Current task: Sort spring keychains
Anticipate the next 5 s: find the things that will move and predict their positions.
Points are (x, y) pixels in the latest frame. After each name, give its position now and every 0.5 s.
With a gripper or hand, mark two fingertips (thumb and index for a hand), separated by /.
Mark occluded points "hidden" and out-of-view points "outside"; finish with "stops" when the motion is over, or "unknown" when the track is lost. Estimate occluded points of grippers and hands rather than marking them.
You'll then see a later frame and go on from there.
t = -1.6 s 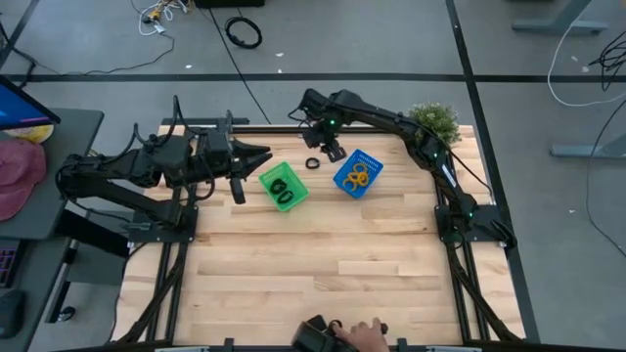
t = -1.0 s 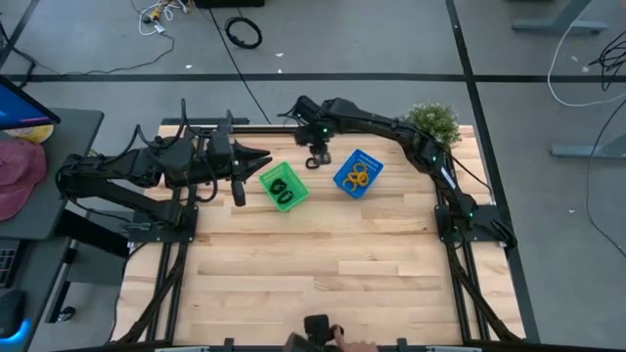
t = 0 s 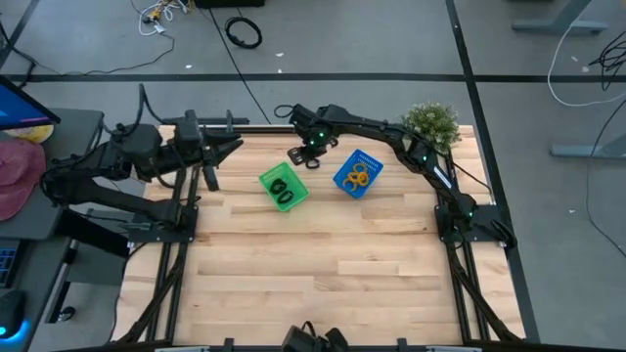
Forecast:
hand on the right: outside outside outside (378, 350)/(364, 345) (355, 349)/(341, 339) (351, 348)/(337, 335) (358, 348)/(346, 335) (365, 348)/(352, 335) (370, 349)/(358, 335) outside outside
robot's left gripper: (242, 136)/(244, 141) (237, 126)/(240, 131) (246, 109)/(249, 113) (250, 98)/(253, 100) (247, 96)/(250, 99) (251, 102)/(254, 105) (251, 103)/(254, 106) (251, 103)/(254, 106) (249, 101)/(253, 104) stops
robot's right gripper: (303, 161)/(309, 158) (321, 153)/(324, 146) (352, 151)/(351, 144) (336, 152)/(333, 146) (321, 155)/(317, 149) (318, 161)/(315, 155) (326, 161)/(324, 156) (324, 162)/(321, 157) (319, 149)/(319, 143) (305, 115)/(309, 112) (299, 123)/(303, 124)

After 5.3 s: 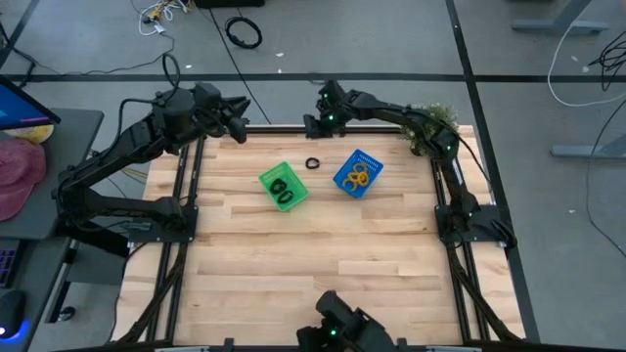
robot's left gripper: (247, 98)/(250, 101) (248, 101)/(252, 104) (248, 102)/(252, 105) (260, 116)/(263, 118) (289, 129)/(291, 130) (298, 142)/(306, 146) (300, 155)/(310, 160) (303, 156)/(312, 161) (308, 158)/(311, 161) (305, 159)/(305, 159) (301, 135)/(301, 135)
robot's right gripper: (305, 137)/(310, 138) (312, 155)/(318, 155) (309, 153)/(320, 156) (313, 154)/(321, 156) (320, 152)/(327, 151) (321, 154)/(328, 152) (318, 160)/(324, 157) (313, 157)/(319, 155) (312, 156)/(318, 154) (311, 155)/(317, 154) (320, 150)/(326, 147)

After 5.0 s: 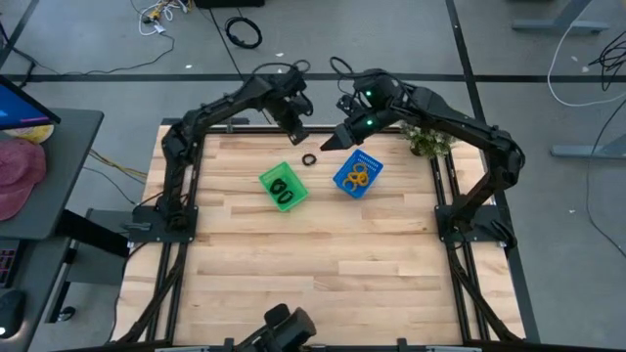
black spring ring keychain: (309, 159) (309, 159) (309, 159) (310, 161) (309, 161) (299, 155) (299, 154) (299, 154) (298, 150) (296, 141) (290, 115)
robot's left gripper: (301, 135)/(301, 135) (303, 141)/(310, 149) (300, 148)/(310, 156) (306, 155)/(312, 159) (312, 158)/(313, 158) (299, 145)/(299, 145) (297, 137)/(299, 139) (289, 151)/(297, 158) (295, 151)/(296, 152) (295, 142)/(295, 143) (291, 117)/(291, 118)

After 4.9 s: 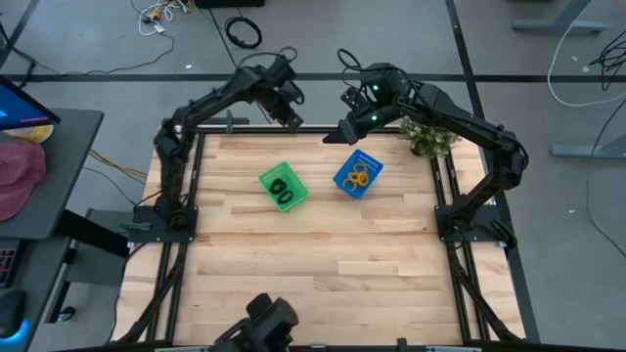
black spring ring keychain: (291, 119) (285, 98) (269, 128) (273, 130) (281, 155) (284, 177) (288, 188) (291, 193) stops
robot's left gripper: (292, 123)/(292, 123) (281, 100)/(282, 100) (264, 129)/(264, 129) (269, 133)/(269, 133) (278, 155)/(278, 155) (279, 174)/(279, 174) (286, 188)/(286, 189) (286, 188)/(288, 192) (281, 175)/(286, 187) (289, 170)/(290, 171) (273, 169)/(273, 170)

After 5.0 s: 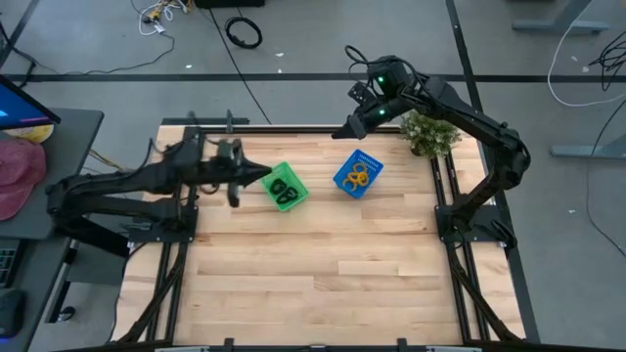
robot's left gripper: (273, 169)/(273, 170) (254, 181)/(254, 181) (226, 180)/(226, 180) (232, 188)/(232, 188) (245, 204)/(245, 204) (246, 210)/(246, 211) stops
robot's right gripper: (332, 137)/(336, 134) (332, 137)/(336, 134) (332, 137)/(336, 134) (331, 137)/(336, 133) (330, 135)/(334, 131) (329, 134)/(334, 130) (339, 150)/(339, 150) (356, 169)/(356, 168) (398, 178)/(398, 178) (407, 196)/(407, 196) (415, 194)/(415, 194)

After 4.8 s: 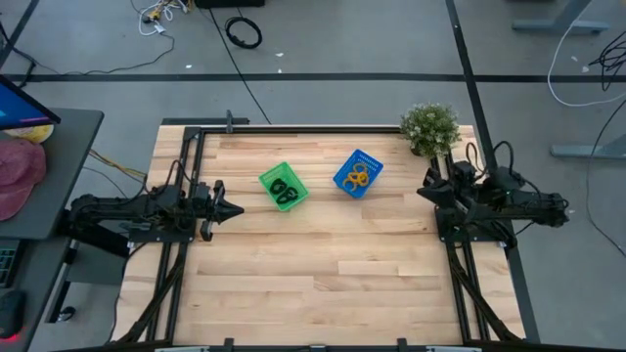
robot's right gripper: (416, 193)/(416, 193) (409, 195)/(409, 195) (394, 205)/(394, 205) (388, 209)/(388, 209) stops

